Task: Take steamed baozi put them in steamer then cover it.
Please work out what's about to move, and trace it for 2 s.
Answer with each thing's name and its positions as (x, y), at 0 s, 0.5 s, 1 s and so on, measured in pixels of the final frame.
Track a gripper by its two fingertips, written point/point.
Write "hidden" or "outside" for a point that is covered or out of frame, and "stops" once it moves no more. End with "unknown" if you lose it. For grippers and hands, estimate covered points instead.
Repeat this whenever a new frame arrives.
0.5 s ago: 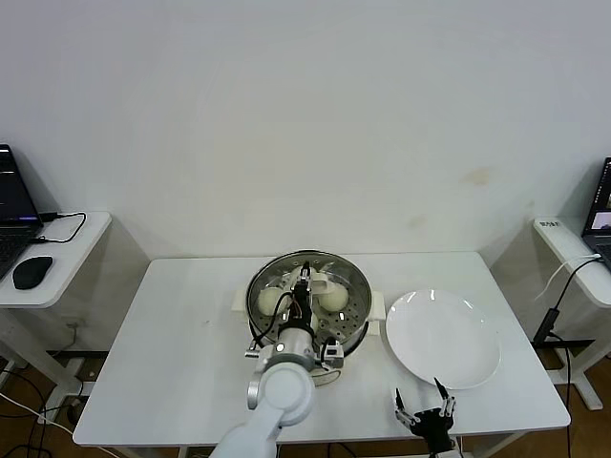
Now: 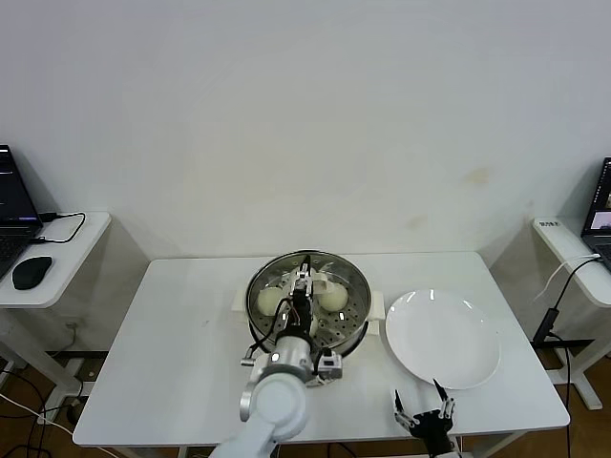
robot's left gripper: (311, 257)/(314, 277) (274, 263)/(293, 292) (190, 300)/(238, 314) (163, 356)/(209, 353) (160, 388)/(204, 382)

